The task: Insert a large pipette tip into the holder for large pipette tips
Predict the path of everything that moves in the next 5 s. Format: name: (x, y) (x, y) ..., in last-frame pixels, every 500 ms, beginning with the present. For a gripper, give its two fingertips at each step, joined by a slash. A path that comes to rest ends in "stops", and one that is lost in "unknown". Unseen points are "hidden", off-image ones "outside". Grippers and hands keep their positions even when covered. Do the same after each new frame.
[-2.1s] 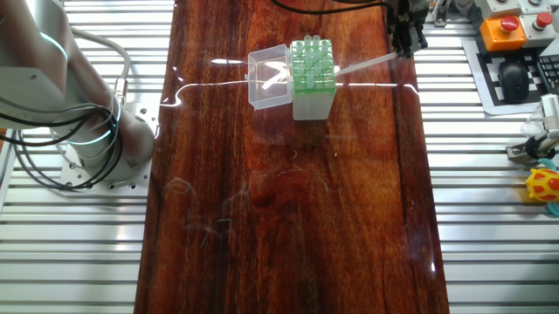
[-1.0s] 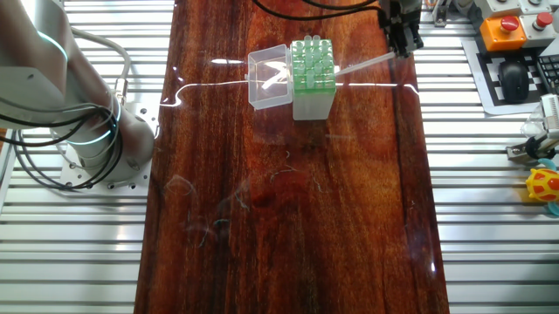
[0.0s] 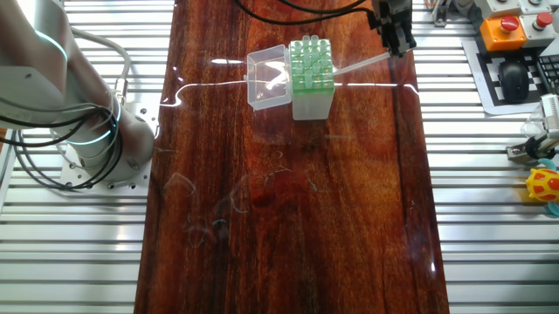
large translucent pipette tip: (362, 64) (363, 63) (364, 62) (364, 62) (364, 62) (364, 62) (364, 85) (369, 112) (378, 124) stops
gripper: (392, 52)/(394, 56) (393, 52)/(394, 56) (393, 50)/(395, 54) (393, 50)/(395, 54) (393, 50)/(395, 54) (393, 50)/(395, 54) (393, 50)/(395, 55) (393, 49)/(397, 57) (402, 64)/(406, 71) (407, 82)/(408, 83) (407, 87)/(407, 87)

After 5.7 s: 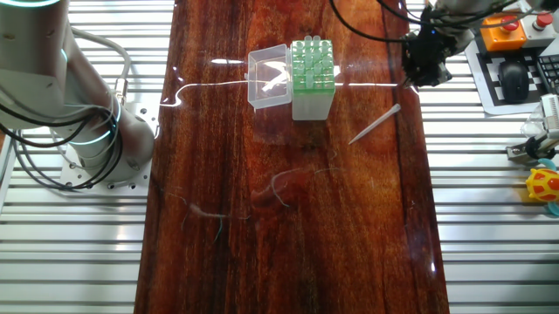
large translucent pipette tip: (376, 123) (375, 121) (375, 121) (375, 121) (375, 121) (375, 121) (375, 119) (375, 88) (375, 58) (371, 42) (372, 40)
gripper: (406, 87)/(406, 87) (404, 89)/(404, 89) (398, 93)/(403, 99) (394, 101)/(399, 107) (392, 106)/(397, 112) (390, 106)/(396, 112) (396, 98)/(399, 101) (402, 62)/(405, 65) (405, 33)/(407, 37) (400, 26)/(402, 30) (400, 26)/(402, 30)

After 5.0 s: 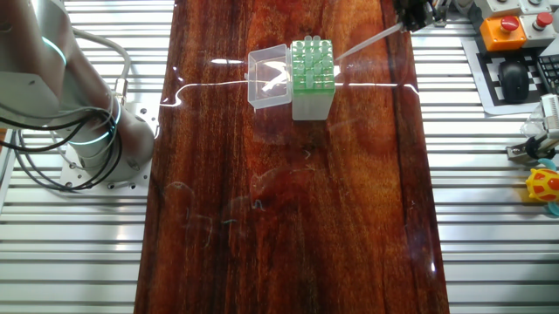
large translucent pipette tip: (372, 40) (371, 35) (368, 24) (367, 17) (368, 17) (369, 17) (368, 17) (364, 19) (362, 22) (360, 23) (354, 26)
gripper: (400, 26)/(402, 30) (399, 18)/(402, 22) (398, 4)/(400, 8) (398, 3)/(400, 7) (397, 2)/(399, 6) (398, 2)/(400, 5) (398, 1)/(400, 5) (392, 5)/(395, 9) (392, 6)/(394, 10) (389, 8)/(391, 11) (382, 11)/(383, 14)

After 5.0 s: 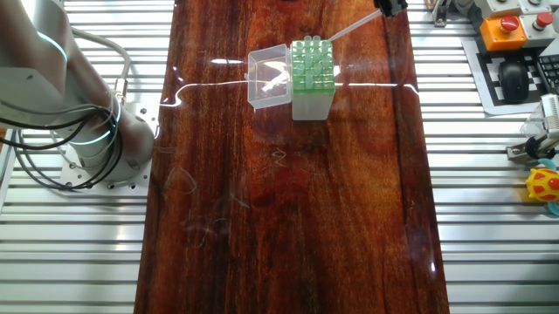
gripper: (383, 10)/(384, 14) (380, 11)/(382, 15) (379, 10)/(383, 16) (376, 1)/(387, 22) outside/(393, 17) outside/(398, 15) outside/(397, 17) outside/(395, 19) stops

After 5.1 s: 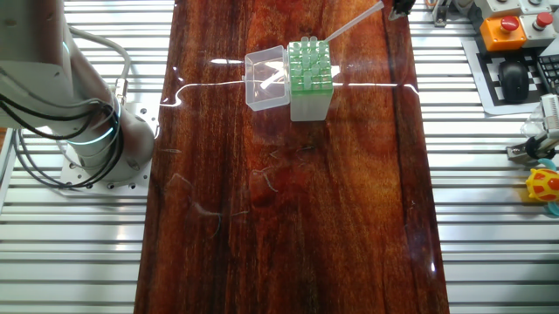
gripper: outside/(390, 19) (369, 3)/(380, 24) outside/(380, 19) outside/(382, 18) (371, 1)/(381, 14) (371, 2)/(381, 14) (373, 2)/(383, 14) (381, 3)/(391, 15) (376, 1)/(386, 14) stops

